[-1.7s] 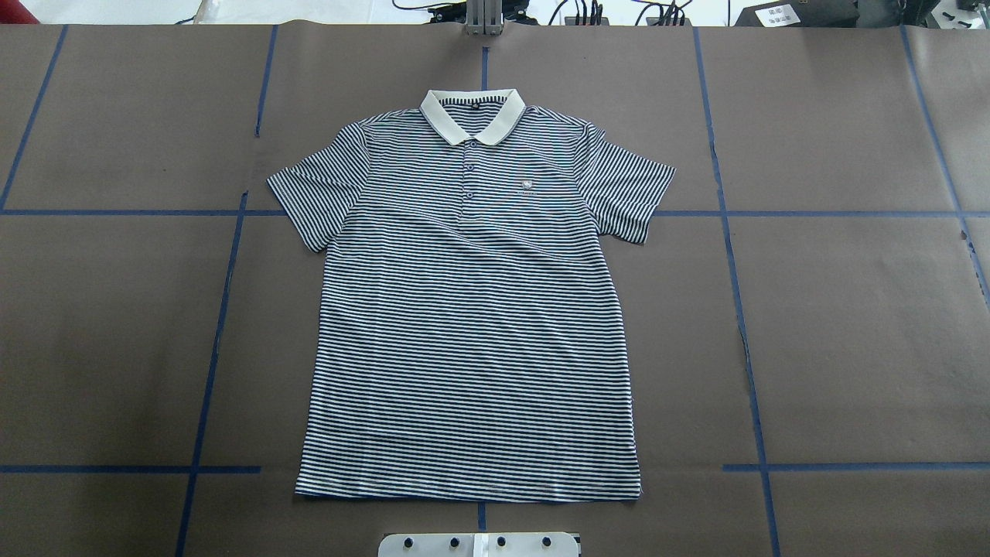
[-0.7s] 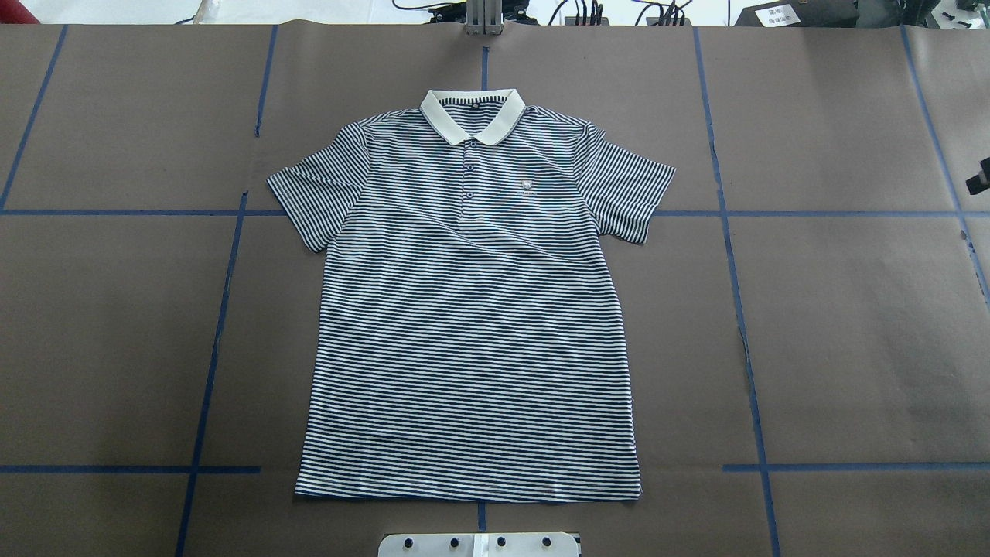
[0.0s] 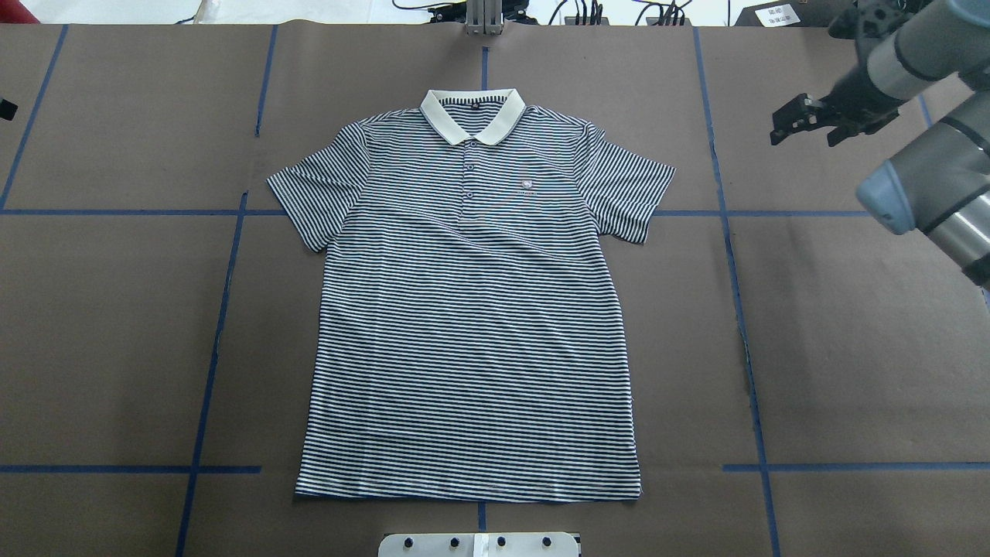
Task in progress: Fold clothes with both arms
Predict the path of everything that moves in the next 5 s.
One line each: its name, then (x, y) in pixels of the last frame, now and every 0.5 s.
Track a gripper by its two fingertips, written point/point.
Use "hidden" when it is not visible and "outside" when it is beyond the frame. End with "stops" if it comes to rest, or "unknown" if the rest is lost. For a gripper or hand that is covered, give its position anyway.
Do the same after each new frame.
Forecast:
robot's left gripper: outside/(32, 105) (12, 96)/(69, 108) stops
robot's right gripper: (734, 128)/(786, 131) (640, 131)/(690, 133) (635, 151)/(684, 152) (643, 168)/(691, 169) (648, 174)/(679, 174) (651, 172)/(662, 171) (637, 159)/(638, 159) (566, 178)/(567, 178) (518, 165)/(518, 165) (516, 156)/(516, 156) (495, 153)/(521, 152)

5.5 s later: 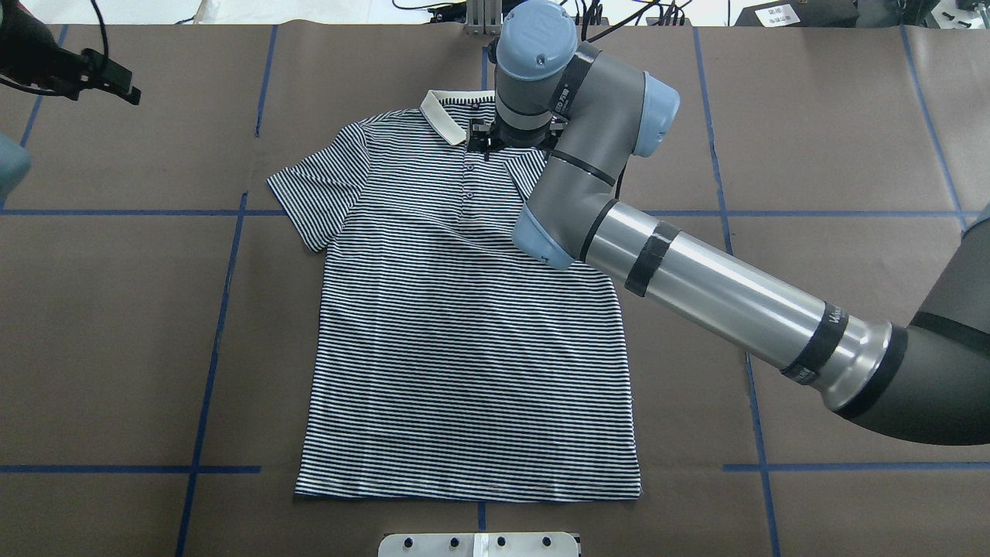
robot's left gripper: (83, 96)/(139, 101) (186, 137)/(242, 134) (243, 168)/(295, 161) (252, 173)/(301, 166) (257, 177)/(302, 171) (269, 181)/(301, 177) (284, 179)/(297, 177) (307, 171)/(308, 171) (403, 183)/(404, 182) (426, 177)/(427, 176) (423, 176)/(453, 164)
robot's right gripper: (491, 157)/(545, 155) (582, 164)/(641, 154) (636, 169)/(696, 159) (647, 158)/(707, 151) stops

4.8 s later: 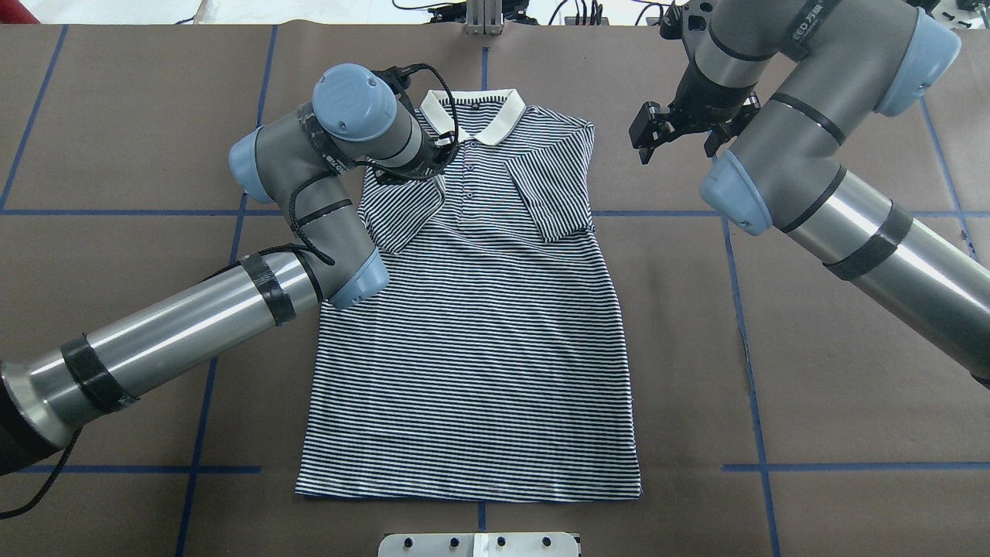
robot's left gripper: (426, 176)/(440, 170) (414, 176)/(462, 158) (356, 200)/(409, 192) (277, 227)/(337, 230) (256, 235)/(318, 240) (258, 234)/(320, 239) (259, 235)/(322, 239) (260, 238)/(323, 242) (270, 277)/(333, 269) (293, 417)/(356, 396) (285, 496)/(347, 468)
robot's right gripper: (644, 160)/(704, 153) (651, 162)/(710, 156) (649, 204)/(711, 208) (622, 345)/(684, 354) (604, 452)/(666, 463) (609, 472)/(669, 482) (615, 479)/(656, 485) (631, 490)/(635, 490) (626, 489)/(628, 489) (623, 474)/(625, 475) (622, 466)/(624, 467)

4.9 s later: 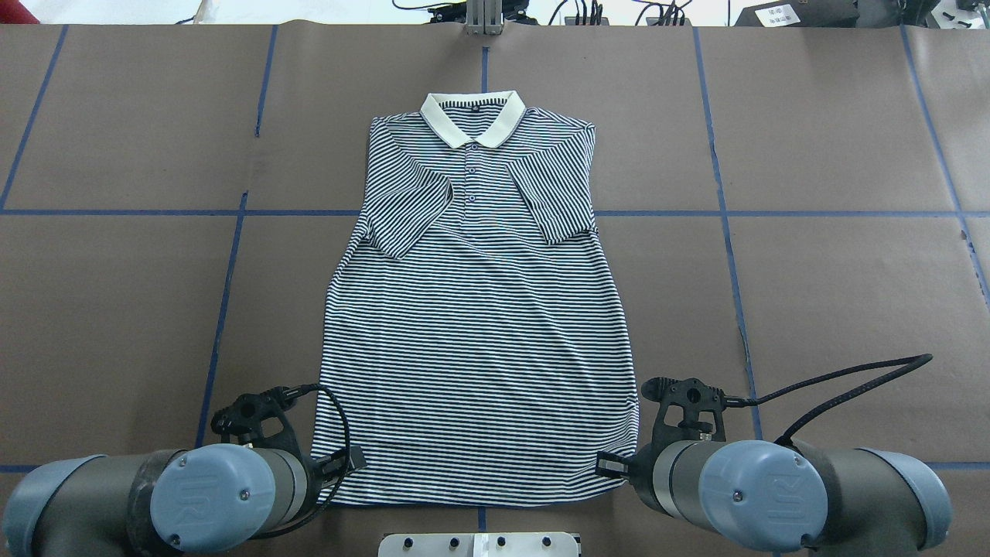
striped polo shirt: (476, 311) (476, 311) (476, 311) (477, 311) (478, 311) (481, 328) (484, 346) (484, 328) (484, 309) (482, 284) (479, 266)
robot's left gripper: (286, 489)/(349, 462) (281, 514)/(342, 485) (284, 515)/(340, 488) (305, 508)/(331, 495) (322, 502)/(322, 501) (328, 504)/(329, 504) (286, 554)/(287, 553) outside (298, 445)/(299, 445) (308, 300)/(309, 300) (306, 215)/(307, 215)
robot's right gripper: (622, 467)/(624, 467) (622, 466)/(624, 466) (622, 465)/(624, 465) (623, 464)/(625, 464) (624, 464)/(626, 464) (625, 481)/(627, 481) (666, 523)/(668, 523) (680, 518)/(682, 518) (666, 409)/(668, 410) (635, 259)/(637, 259) (614, 177)/(615, 177)

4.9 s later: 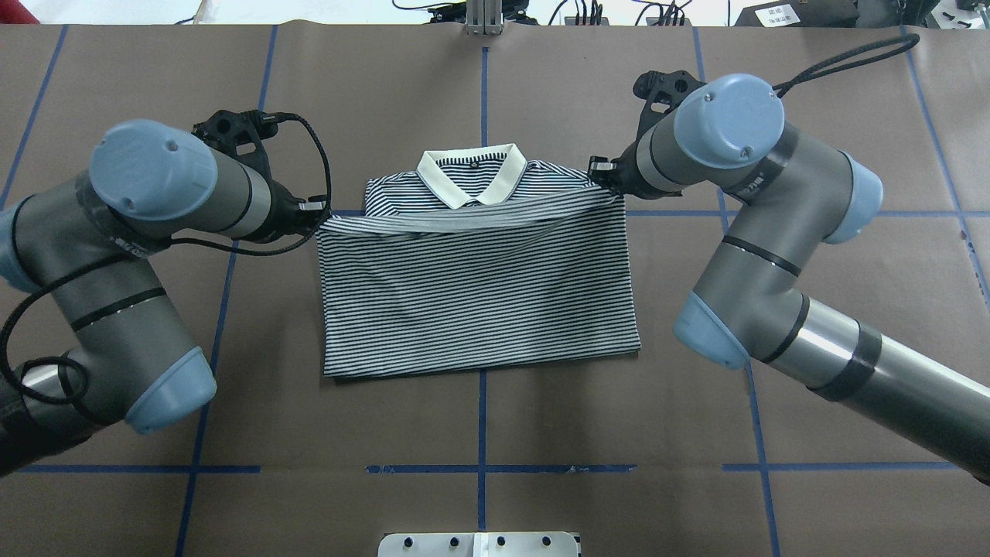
striped polo shirt: (480, 268) (478, 258) (479, 257) (480, 257) (480, 257) (480, 257) (480, 257) (480, 257) (499, 273) (543, 321) (569, 362)
robot's left gripper: (307, 223)/(308, 222) (311, 195)/(312, 195) (324, 191)/(325, 191) (315, 192)/(346, 183) (306, 187)/(362, 171) (310, 185)/(366, 168) (308, 185)/(364, 168) (307, 185)/(363, 168) (309, 184)/(365, 168) (312, 182)/(368, 165) (317, 186)/(374, 169)
robot's right gripper: (614, 185)/(616, 185) (605, 155)/(606, 156) (599, 155)/(601, 155) (591, 159)/(611, 164) (588, 208)/(639, 222) (595, 280)/(648, 294) (600, 302)/(653, 315) (613, 319)/(633, 323) (632, 329)/(633, 329) (689, 415)/(690, 416) (691, 501)/(716, 504)

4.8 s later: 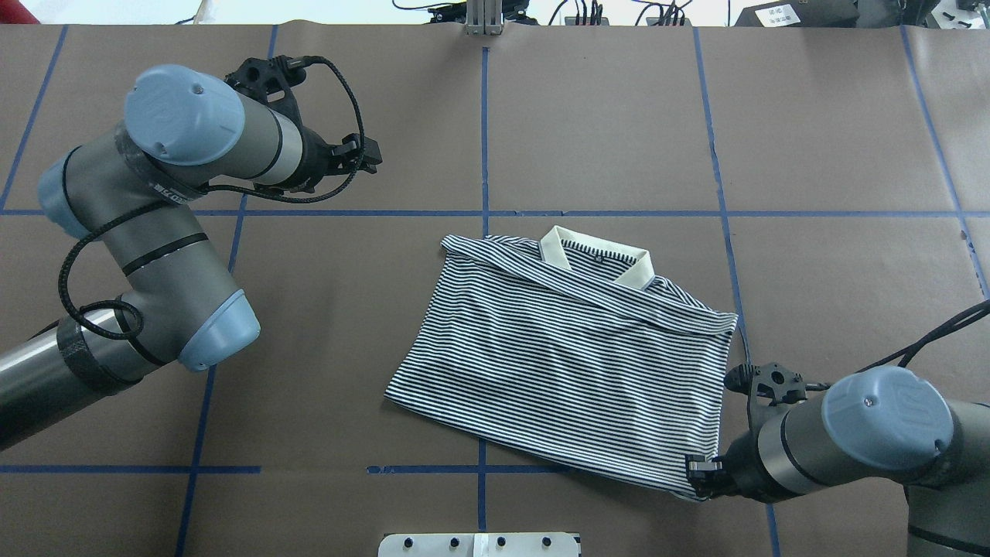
striped polo shirt: (569, 362) (569, 363) (569, 364) (569, 364) (569, 364) (567, 362) (544, 347) (506, 318) (485, 280) stops
robot's left gripper: (314, 184)/(371, 167) (329, 219)/(386, 202) (368, 349)/(422, 318) (379, 402)/(428, 368) (389, 396)/(418, 374) (403, 376)/(404, 375) (375, 308)/(376, 307) (369, 206)/(370, 205) (401, 140)/(403, 139) (394, 122)/(422, 113) (355, 126)/(408, 118)
robot's right gripper: (697, 482)/(705, 484) (668, 472)/(716, 480) (649, 374)/(707, 393) (628, 350)/(684, 370) (624, 347)/(681, 368) (625, 346)/(682, 367) (629, 342)/(686, 363) (631, 336)/(687, 358) (629, 336)/(686, 357) (619, 331)/(676, 352) (577, 315)/(638, 325)

